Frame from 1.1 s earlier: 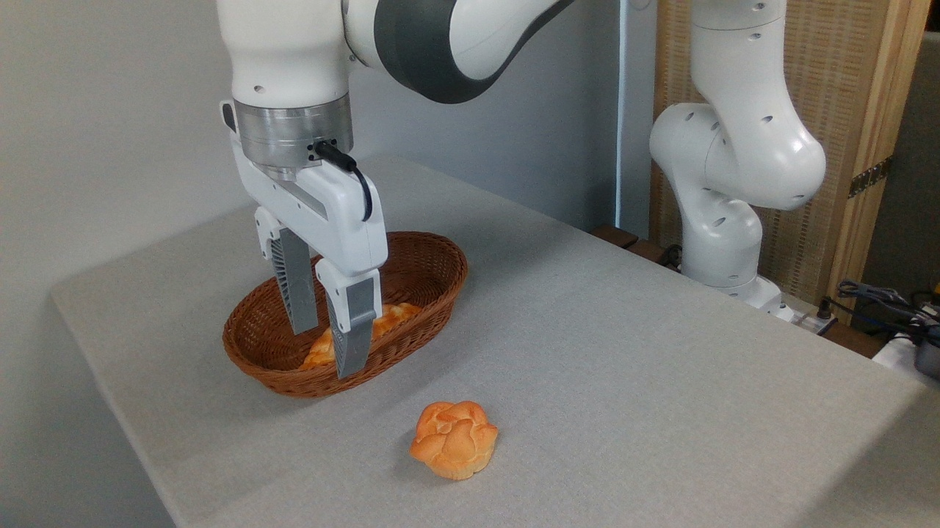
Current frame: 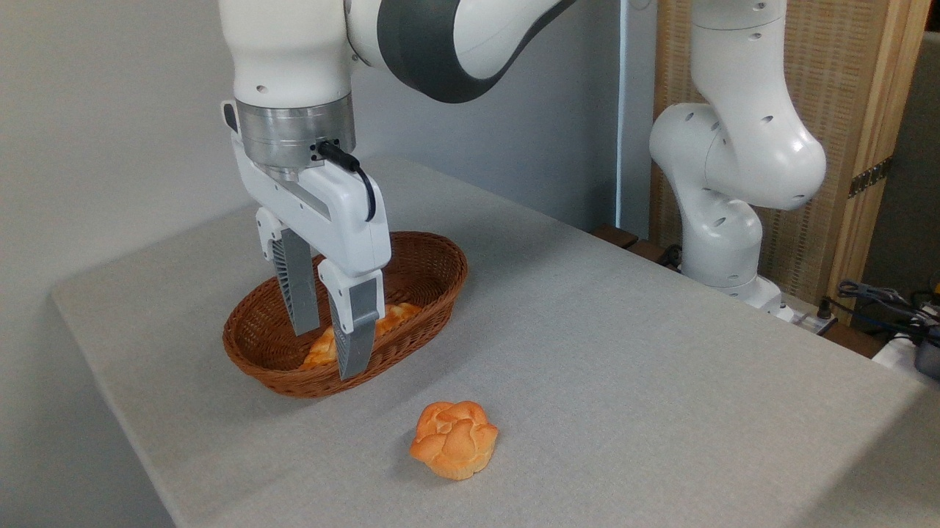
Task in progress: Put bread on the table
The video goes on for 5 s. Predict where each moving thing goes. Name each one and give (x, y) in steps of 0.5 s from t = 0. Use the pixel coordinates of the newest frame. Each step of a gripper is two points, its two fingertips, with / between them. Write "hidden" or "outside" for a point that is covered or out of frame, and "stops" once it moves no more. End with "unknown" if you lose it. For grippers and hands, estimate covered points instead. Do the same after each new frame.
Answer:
long braided bread loaf: (361, 339) (361, 339) (361, 339) (361, 339) (361, 339) (360, 339) (348, 334) (327, 314) (344, 315) (404, 346) (455, 358)
robot gripper: (352, 375)/(305, 331) (343, 345)/(302, 307) (362, 342)/(325, 307) (383, 348)/(350, 313) (380, 353)/(350, 321) (375, 351)/(353, 326) (362, 337)/(349, 322) (345, 312)/(331, 297) (365, 309)/(346, 292) (429, 338)/(403, 318) (483, 350)/(455, 329)

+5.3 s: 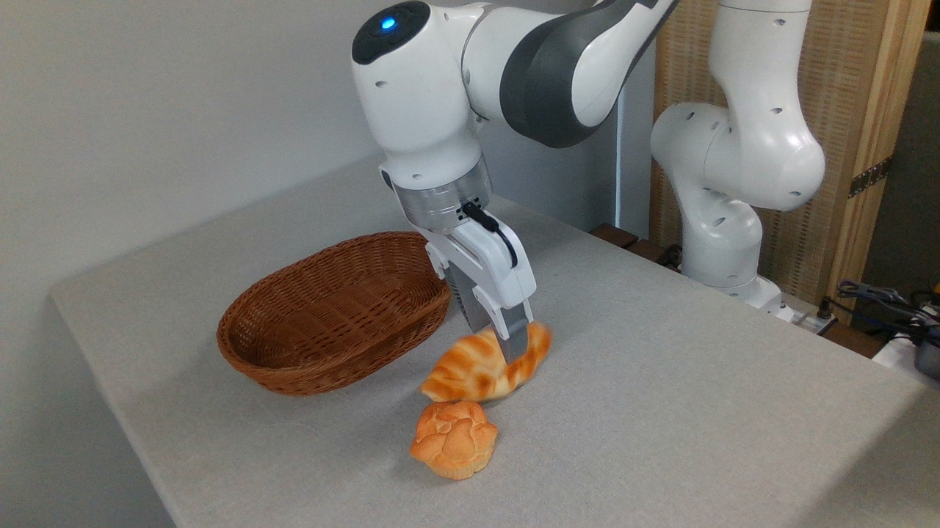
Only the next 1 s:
robot gripper: (515, 358)/(486, 336) (489, 370)/(444, 329) (411, 351)/(361, 315)

